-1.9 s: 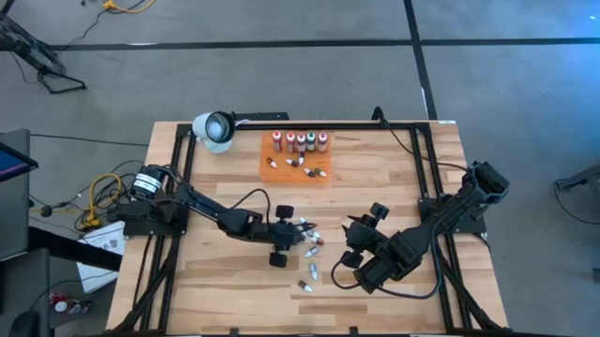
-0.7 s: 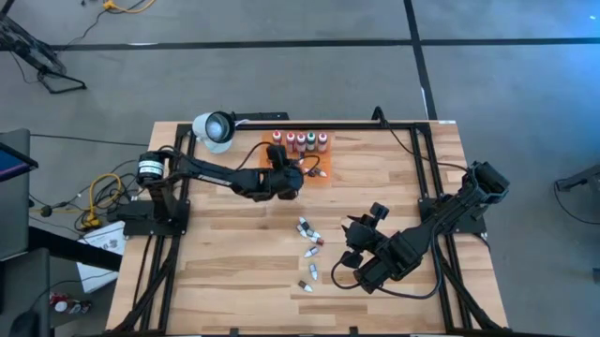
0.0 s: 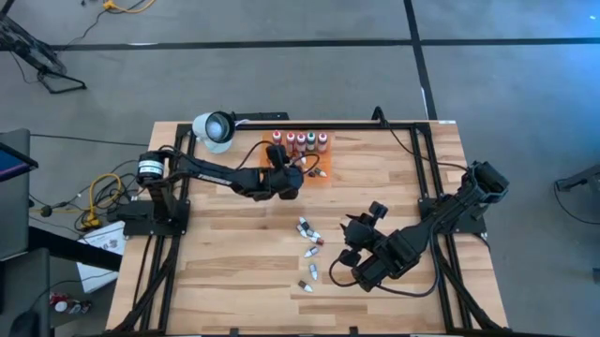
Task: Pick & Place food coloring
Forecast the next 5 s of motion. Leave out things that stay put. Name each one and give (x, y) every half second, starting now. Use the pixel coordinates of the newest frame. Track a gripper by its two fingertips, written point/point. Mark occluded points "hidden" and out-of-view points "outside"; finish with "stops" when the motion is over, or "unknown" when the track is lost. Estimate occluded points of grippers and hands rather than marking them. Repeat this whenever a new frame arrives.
small blue food coloring bottle: (311, 252) (311, 252) (311, 252) (311, 252) (311, 252) (311, 252) (311, 252) (307, 249) (301, 245) stops
robot's left gripper: (291, 158)/(294, 167) (282, 172)/(281, 178) (286, 243)/(284, 250) (273, 294)/(268, 302) (264, 268)/(262, 276) (252, 240)/(253, 248) (229, 215)/(232, 223) stops
robot's right gripper: (342, 223)/(346, 216) (333, 217)/(338, 209) (324, 216)/(328, 208) (315, 221)/(319, 213) (311, 240)/(313, 231) (308, 242)/(309, 234) (312, 245)/(314, 237) (317, 245)/(317, 237) (318, 245)/(319, 237) (319, 246)/(319, 241) (319, 249)/(320, 244)

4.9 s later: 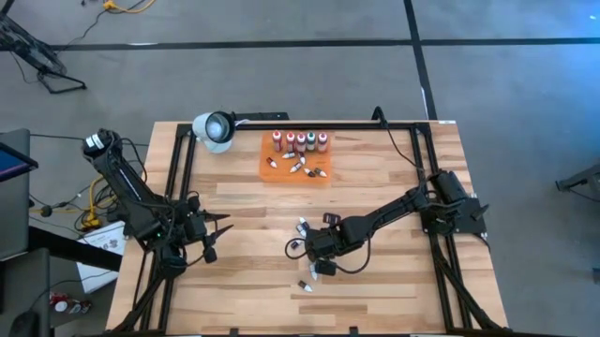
robot's right gripper: (319, 248)/(320, 243) (321, 250)/(322, 246) (321, 251)/(321, 247) (321, 253)/(322, 248) (322, 255)/(323, 247) (321, 253)/(322, 248) (320, 253)/(321, 248) (310, 255)/(310, 250) (280, 225)/(280, 220) (288, 166)/(291, 162) (300, 164)/(303, 162)

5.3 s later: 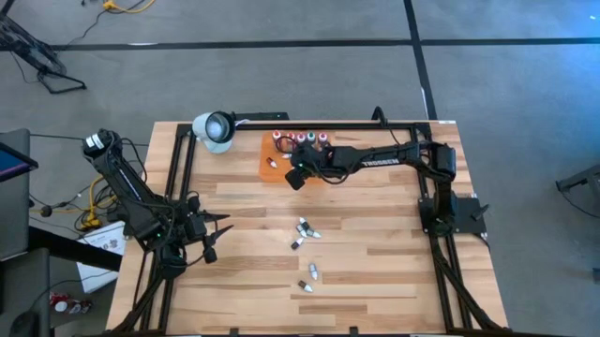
small blue food coloring bottle: (297, 243) (297, 243) (297, 243) (297, 243) (297, 243) (297, 243) (297, 243) (298, 242) (299, 242) (303, 241) (306, 231)
robot's left gripper: (230, 216)/(233, 225) (231, 216)/(234, 224) (253, 224)/(257, 232) (287, 241)/(287, 250) (301, 244)/(302, 253) (302, 241)/(303, 249) (297, 238)/(298, 246) (297, 239)/(298, 246) (297, 240)/(297, 245) (299, 242)/(299, 247) (309, 233)/(309, 238)
robot's right gripper: (299, 165)/(304, 161) (295, 177)/(301, 169) (324, 196)/(327, 189) (343, 207)/(348, 200) (348, 215)/(353, 208) stops

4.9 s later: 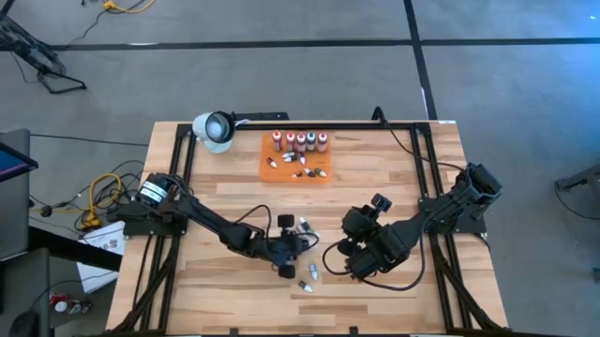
small blue food coloring bottle: (306, 240) (306, 196) (299, 175) (292, 162) (287, 161) (282, 160) stops
robot's left gripper: (308, 241)/(308, 246) (304, 193)/(304, 197) (292, 165)/(292, 168) (289, 158)/(290, 164) (288, 167)/(288, 173) (260, 203)/(259, 210) (218, 221)/(217, 227) (237, 252)/(235, 259) (288, 280)/(282, 286) (285, 223)/(282, 231) (256, 207)/(256, 214)
robot's right gripper: (348, 214)/(353, 208) (348, 215)/(352, 208) (348, 214)/(352, 208) (347, 213)/(352, 206) (345, 212)/(351, 205) (337, 213)/(342, 206) (333, 215)/(337, 208) (329, 210)/(334, 203) (329, 211)/(334, 204) (333, 220)/(337, 213) (325, 223)/(328, 216)

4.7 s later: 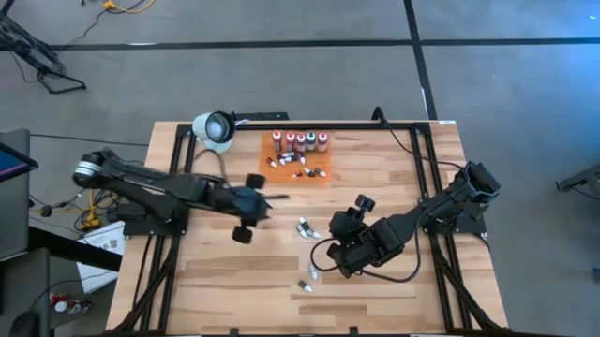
robot's left gripper: (273, 209)/(271, 216) (249, 210)/(249, 218) (245, 206)/(246, 212) (253, 214)/(253, 221) stops
robot's right gripper: (333, 220)/(337, 213) (317, 232)/(319, 224) (313, 220)/(316, 213) (312, 240)/(314, 232) (311, 236)/(312, 228) (317, 233)/(319, 224) (314, 239)/(315, 231) stops

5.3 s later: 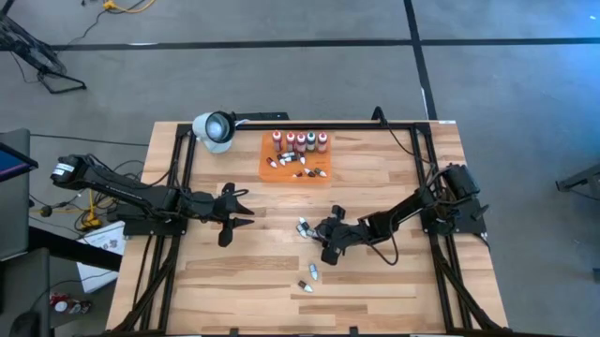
small green food coloring bottle: (313, 233) (313, 233) (313, 232) (312, 207) (311, 182) (310, 166) (308, 166) (312, 165) stops
robot's left gripper: (255, 215)/(254, 221) (255, 214)/(254, 221) (254, 215)/(254, 221) (254, 215)/(253, 222) (254, 215)/(254, 221) (255, 214)/(254, 221) (255, 215)/(255, 221) (255, 212)/(255, 219) (255, 211)/(255, 218) (262, 219)/(261, 226) (281, 233)/(280, 240)
robot's right gripper: (313, 237)/(314, 230) (314, 236)/(316, 230) (315, 235)/(316, 231) (314, 233)/(314, 230) (314, 196)/(316, 193) (312, 167)/(314, 165) (305, 167)/(308, 164) (305, 165)/(310, 160) (300, 192)/(304, 182) (317, 224)/(318, 215) (319, 236)/(320, 227)

